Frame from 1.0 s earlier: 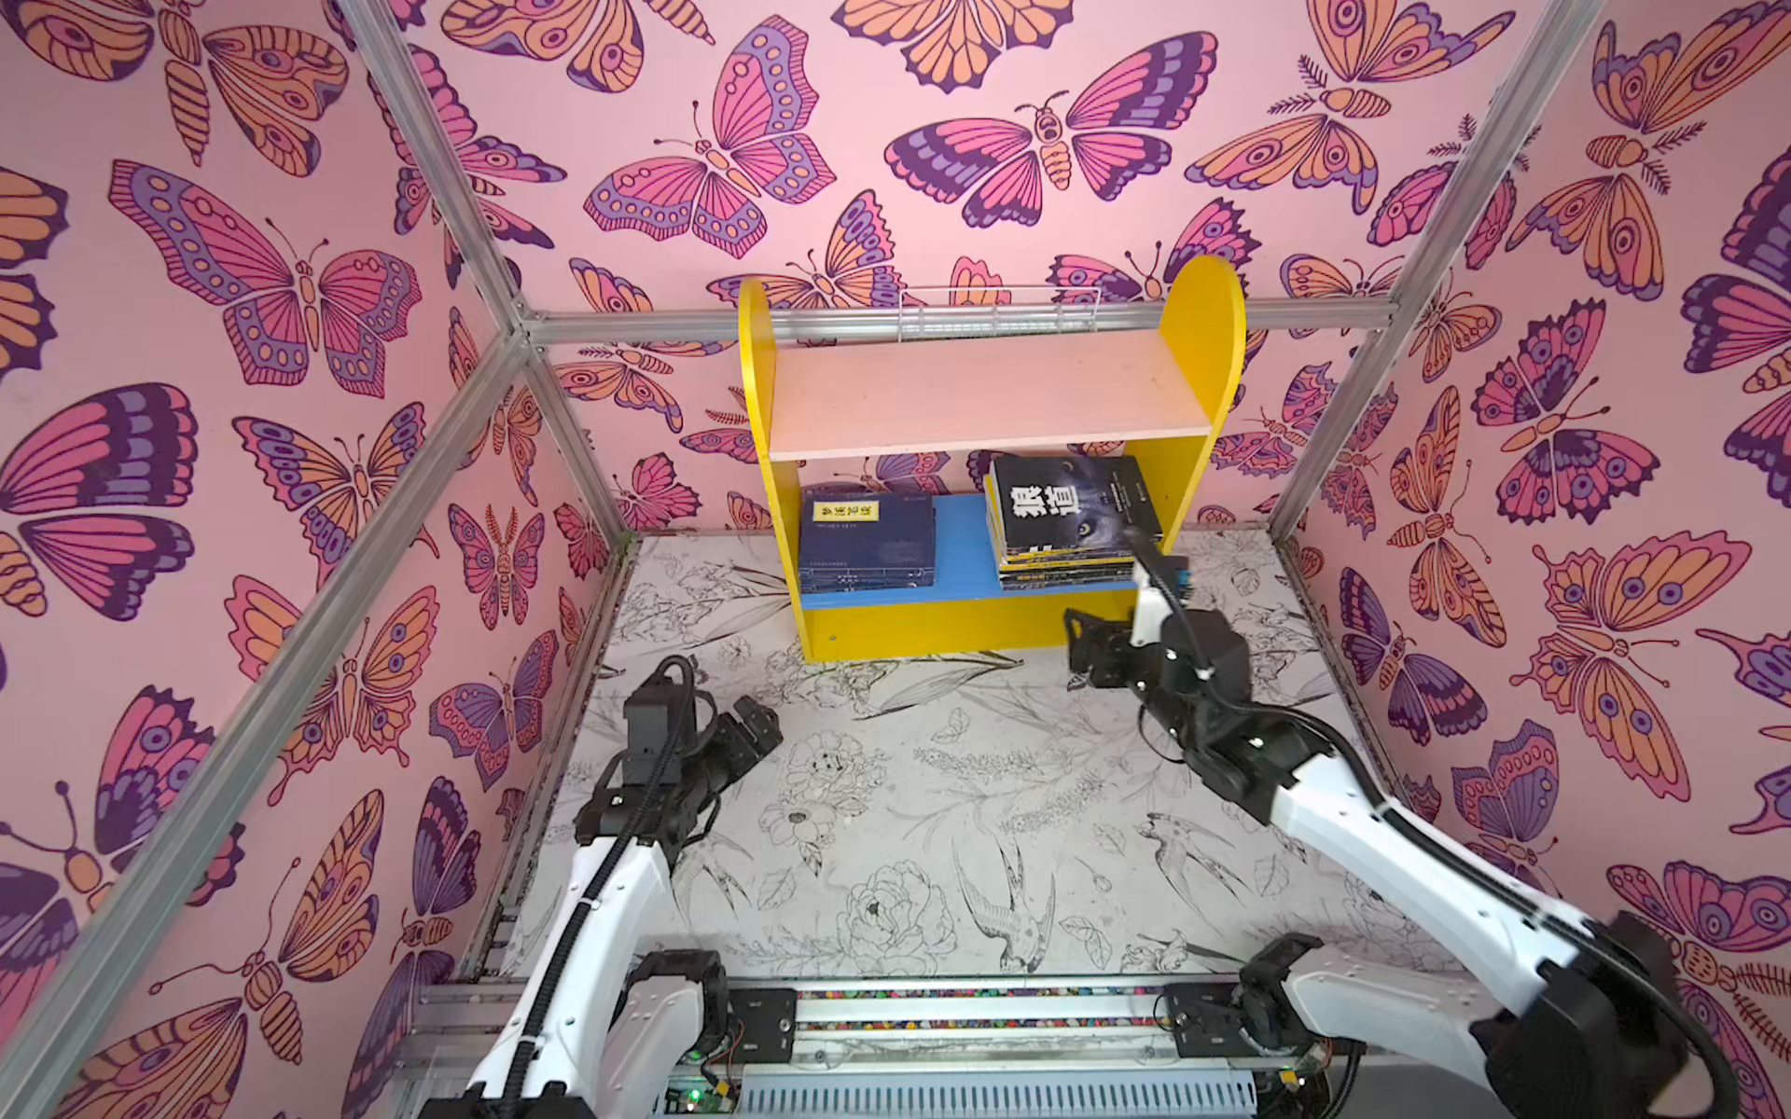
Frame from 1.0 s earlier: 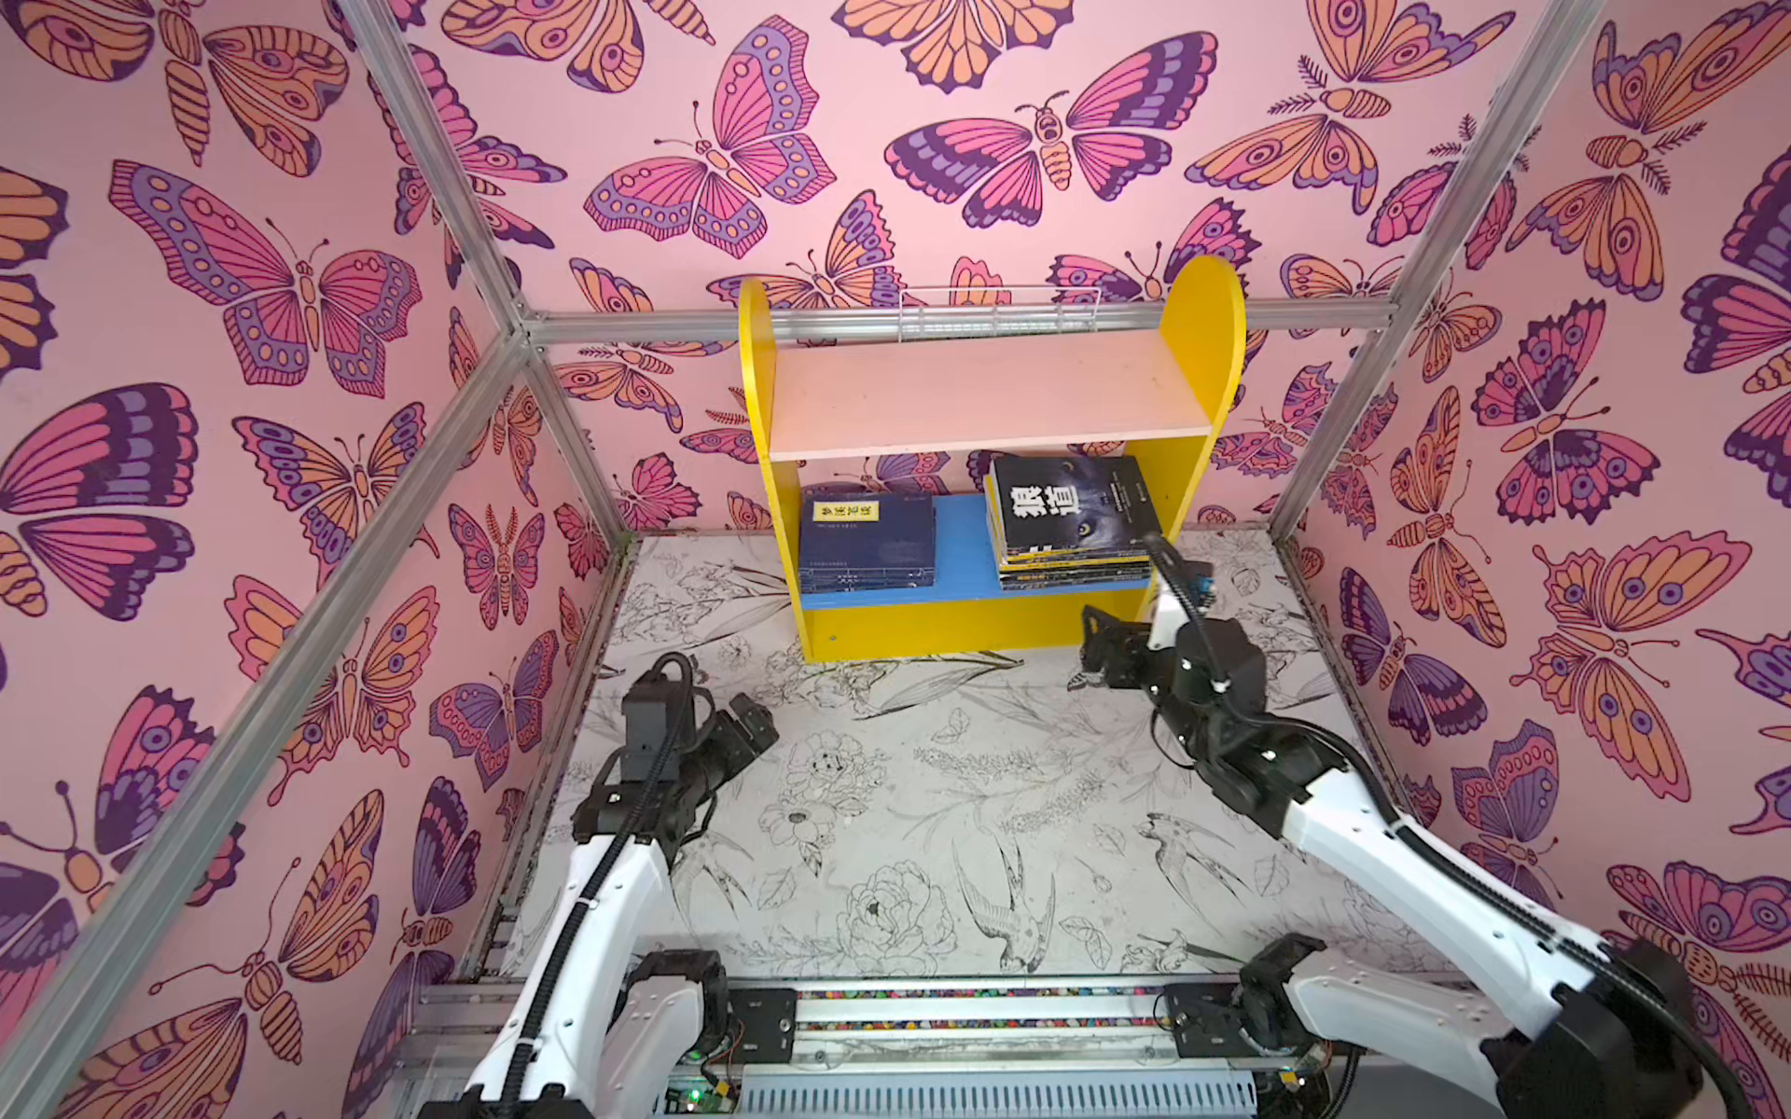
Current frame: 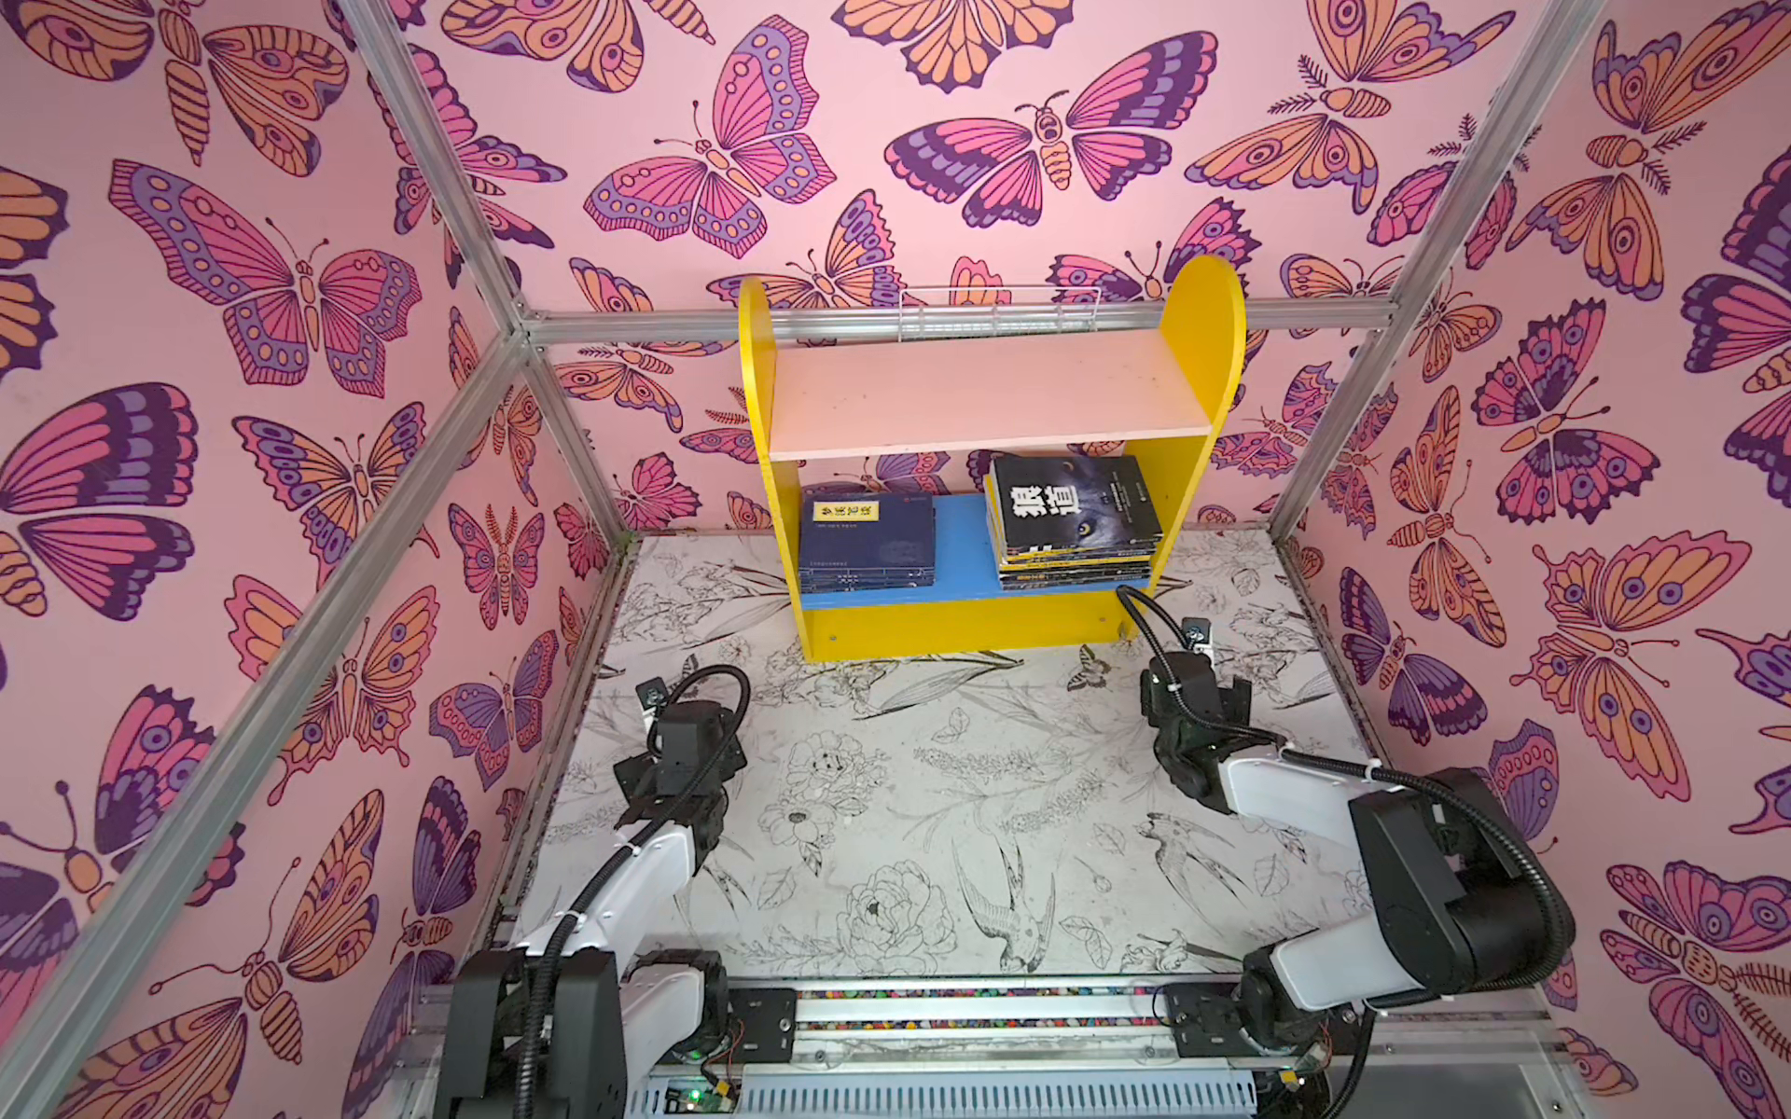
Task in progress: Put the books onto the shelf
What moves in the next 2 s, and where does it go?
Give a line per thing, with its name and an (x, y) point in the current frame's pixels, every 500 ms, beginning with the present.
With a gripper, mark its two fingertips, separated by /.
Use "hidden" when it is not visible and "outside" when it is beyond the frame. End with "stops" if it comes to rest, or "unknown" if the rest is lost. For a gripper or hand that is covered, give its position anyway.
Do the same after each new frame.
robot's left gripper: (638, 762)/(709, 731) (660, 723)/(729, 700) (683, 694)/(752, 683) stops

